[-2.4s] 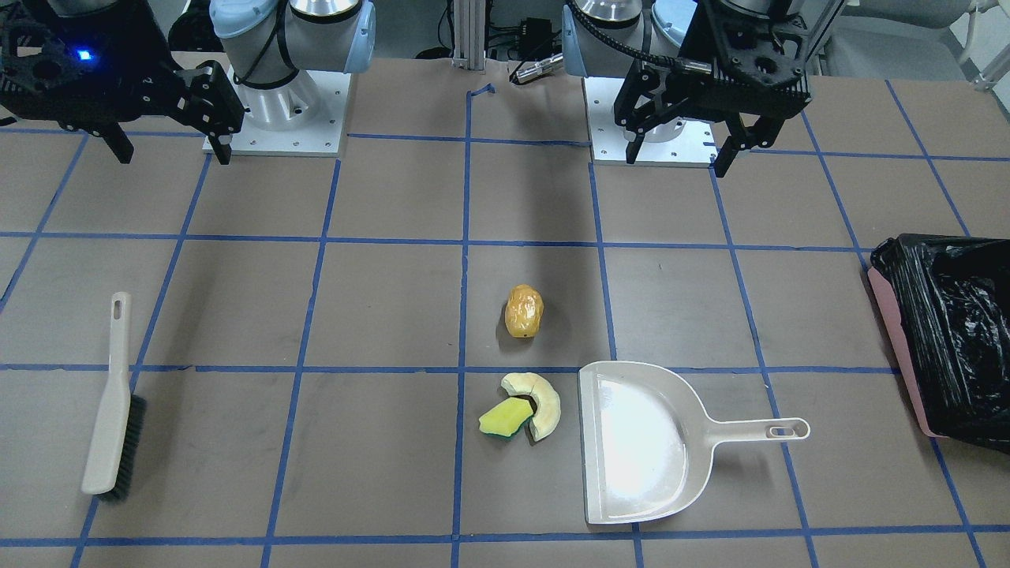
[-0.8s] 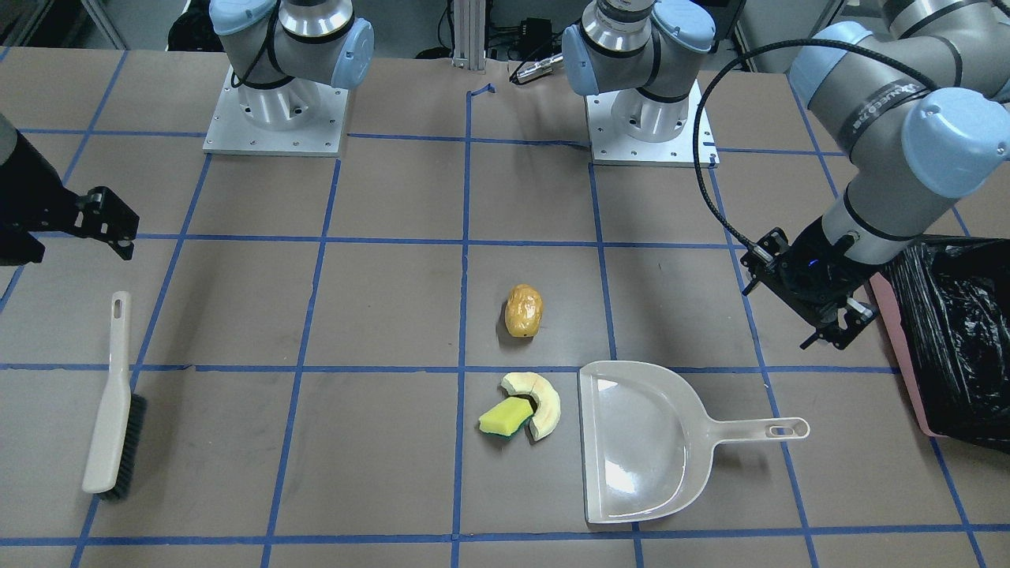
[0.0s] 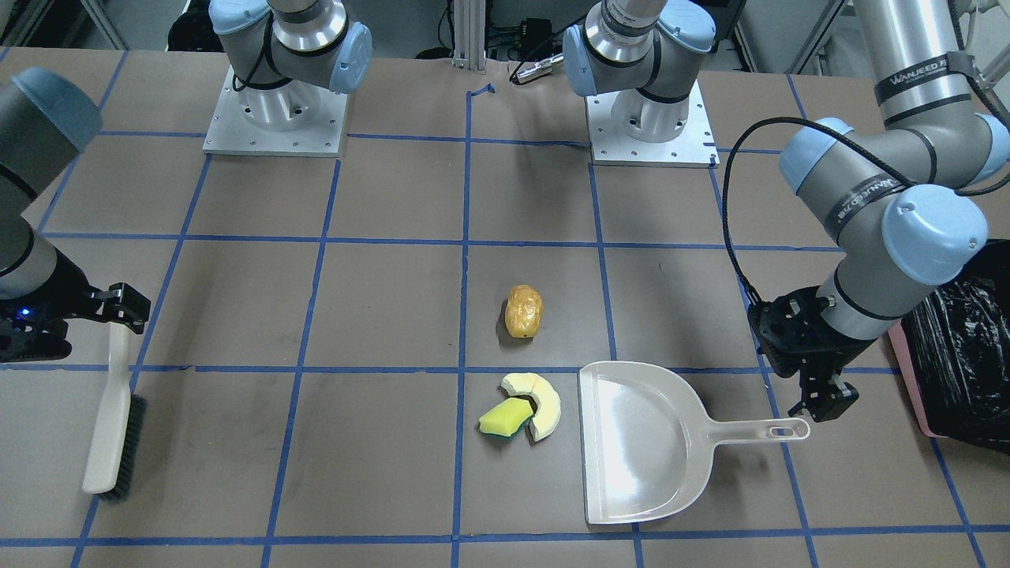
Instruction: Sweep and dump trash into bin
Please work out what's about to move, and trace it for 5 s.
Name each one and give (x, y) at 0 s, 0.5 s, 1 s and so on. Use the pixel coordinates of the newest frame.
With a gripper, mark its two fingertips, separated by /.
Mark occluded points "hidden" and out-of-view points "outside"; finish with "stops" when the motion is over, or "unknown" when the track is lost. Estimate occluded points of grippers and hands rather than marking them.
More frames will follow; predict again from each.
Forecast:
white hand brush: (114, 413) (114, 413) (114, 412) (115, 410) (137, 406) (192, 402) (274, 398) (355, 395) (430, 404) (498, 429) (545, 422)
yellow-green sponge piece: (505, 417) (505, 417) (505, 417) (505, 417) (505, 417) (505, 417) (505, 417) (505, 417) (514, 415) (533, 411) (569, 411)
pale curved melon slice: (537, 402) (537, 402) (537, 402) (537, 402) (537, 402) (537, 402) (537, 402) (537, 402) (542, 402) (555, 401) (574, 399)
robot's left gripper: (787, 423)/(760, 367) (786, 436)/(762, 379) (790, 451)/(769, 393) (788, 465)/(767, 407) (781, 464)/(763, 411) (773, 452)/(766, 430) (771, 450)/(765, 428) stops
robot's right gripper: (137, 338)/(66, 343) (143, 347)/(79, 354) (140, 346)/(106, 350) (135, 345)/(117, 347) (141, 340)/(123, 341) (234, 334)/(216, 333) (349, 317)/(333, 316) (412, 316)/(396, 316) (462, 344)/(446, 344) (514, 359)/(499, 357) (604, 350)/(588, 348)

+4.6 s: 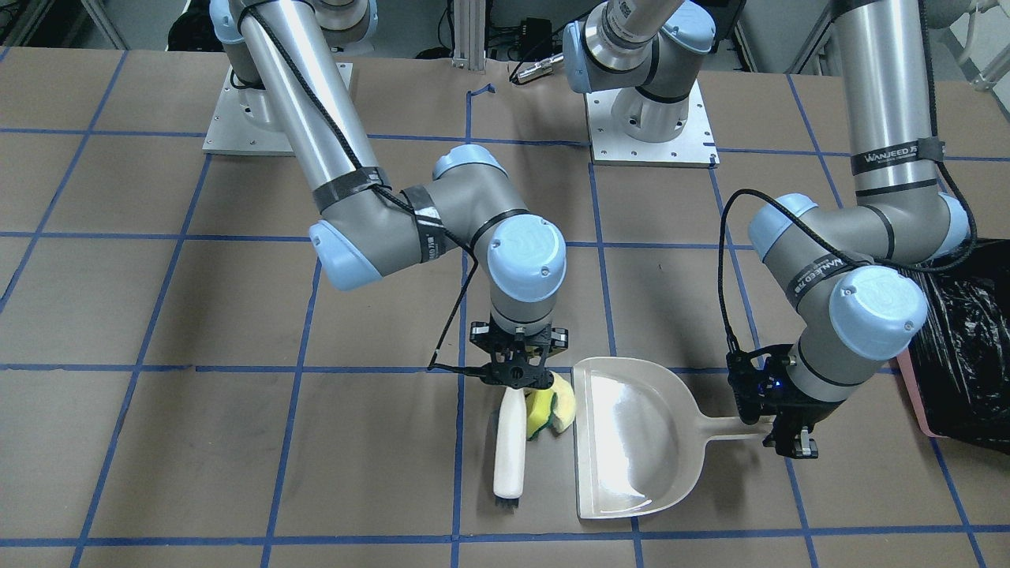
white hand brush: (511, 434) (553, 419) (594, 405) (608, 394) (584, 382) (477, 317) (486, 292) (497, 269) (507, 285) (525, 304) (547, 321)
white dustpan: (649, 434) (649, 433) (650, 433) (650, 428) (650, 418) (650, 387) (645, 375) (641, 364) stops
golden-brown potato: hidden hidden hidden (535, 311) (535, 311) (535, 311) (535, 311) (535, 311) (544, 315) (564, 334) (596, 374)
yellow-green sponge piece: (537, 410) (577, 411) (618, 411) (638, 411) (636, 406) (634, 376) (629, 364) (623, 353) (623, 353) (634, 357) (657, 366)
pale curved melon slice: (557, 401) (578, 399) (600, 397) (616, 392) (624, 382) (619, 354) (613, 343) (608, 333) (608, 333) (615, 341) (630, 358)
robot's left gripper: (765, 446)/(760, 424) (765, 445)/(760, 424) (766, 445)/(760, 424) (769, 444)/(765, 422) (767, 432)/(763, 411) (765, 408)/(762, 387) (752, 386)/(749, 366) stops
robot's right gripper: (532, 358)/(516, 357) (616, 349)/(601, 347) (630, 327)/(614, 325) (629, 314)/(611, 312) (568, 297)/(550, 293) (517, 251)/(502, 245) (520, 223)/(506, 218) (531, 214)/(517, 209) (532, 230)/(519, 226) (563, 263)/(549, 260) (603, 290)/(588, 287)

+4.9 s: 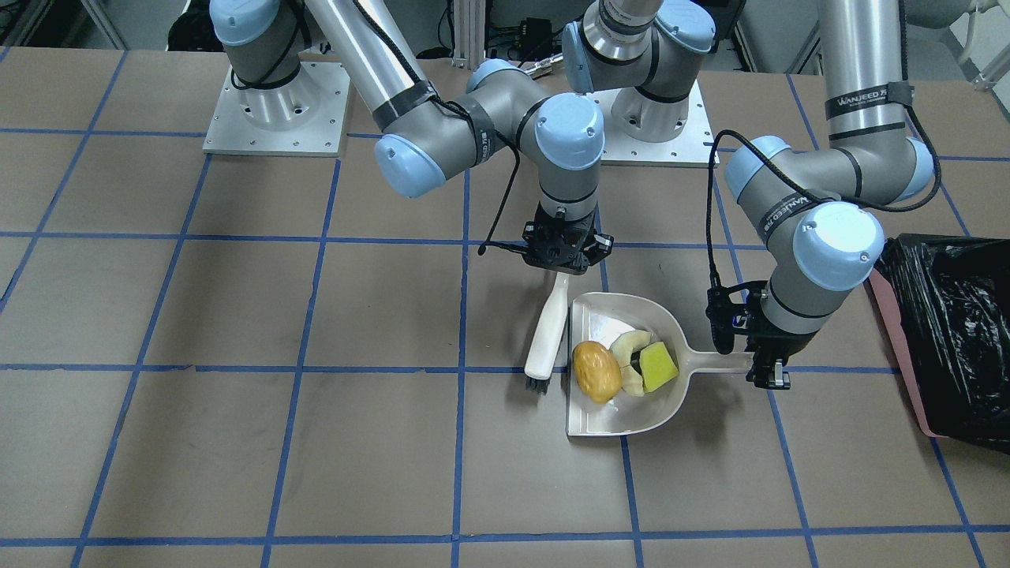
white hand brush: (549, 322) (542, 320) (534, 318) (510, 325) (419, 360) (275, 392) (168, 416) (128, 425) stops
white dustpan: (641, 364) (642, 365) (644, 366) (657, 367) (713, 367) (805, 325) (898, 281) (967, 244) (980, 233) (994, 222) (1003, 213)
golden-brown potato: (595, 371) (600, 383) (605, 395) (622, 405) (685, 408) (783, 367) (890, 324) (972, 290) hidden hidden hidden
yellow-green sponge piece: (656, 366) (659, 367) (661, 368) (674, 370) (729, 367) (823, 326) (921, 279) (991, 240) hidden hidden hidden
pale curved melon slice: (630, 358) (631, 359) (632, 360) (643, 362) (697, 359) (786, 318) (881, 273) (950, 237) hidden hidden hidden
robot's left gripper: (748, 381)/(745, 361) (748, 381)/(745, 361) (749, 381)/(746, 361) (774, 384)/(769, 364) (846, 373)/(838, 353) (954, 332)/(943, 313) outside outside outside outside outside
robot's right gripper: (597, 286)/(582, 284) (597, 289)/(582, 286) (578, 267)/(564, 263) (524, 261)/(508, 257) (422, 297)/(404, 293) (272, 334)/(253, 331) (184, 349)/(166, 349) (152, 362)/(133, 361) (155, 356)/(137, 355) stops

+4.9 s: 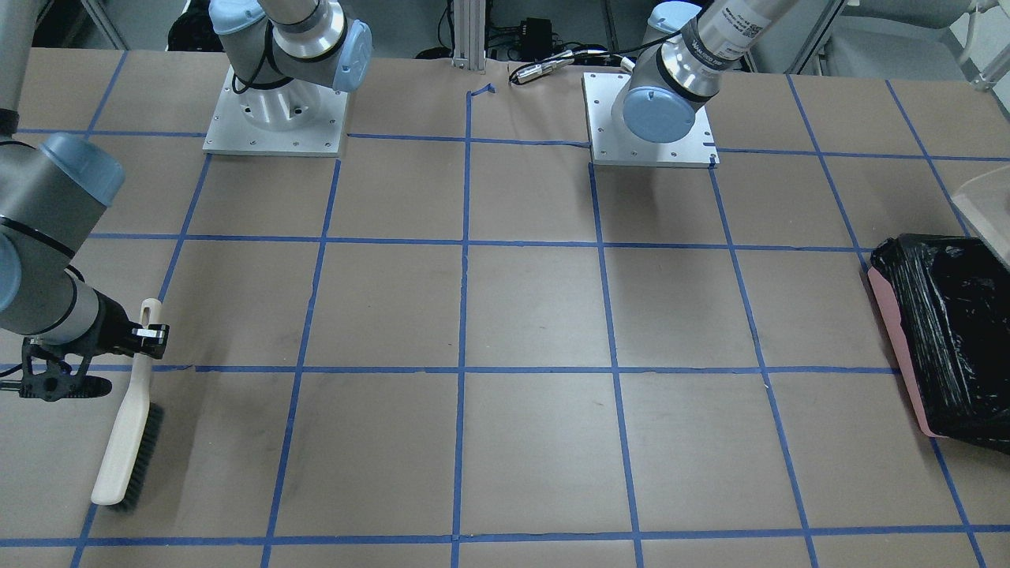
white dustpan: (1004, 213) (1001, 213) (997, 225) (994, 240) (984, 257) (913, 308) (811, 368) (708, 428) (655, 439) (645, 436) (647, 435)
golden-brown potato: hidden (993, 295) (981, 303) (967, 311) (955, 319) hidden hidden hidden hidden (950, 317) (950, 317)
robot's left gripper: outside outside outside outside outside outside (895, 392)/(883, 369) (807, 445)/(799, 423) (766, 452)/(760, 430) (761, 450)/(756, 426) (762, 454)/(753, 421)
robot's right gripper: (160, 354)/(143, 354) (157, 356)/(140, 356) (149, 354)/(132, 354) (152, 355)/(134, 355) (167, 355)/(113, 355) (146, 336)/(78, 335) (108, 267)/(26, 262) (201, 231)/(114, 226) (277, 215)/(191, 217) (281, 212)/(195, 214) (285, 209)/(199, 212)

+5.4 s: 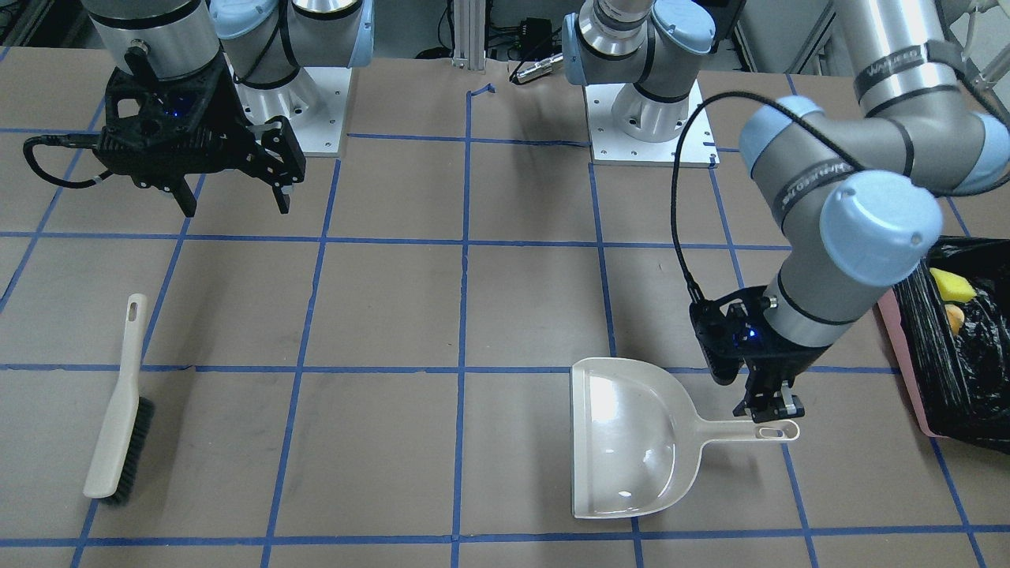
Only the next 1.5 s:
robot's left gripper: (737, 416)/(723, 379) (739, 328)/(687, 274) (712, 236)/(635, 202) (718, 182)/(633, 166)
robot's right gripper: (284, 212)/(198, 215) (278, 216)/(190, 218) (267, 223)/(177, 222) (264, 227)/(174, 225)

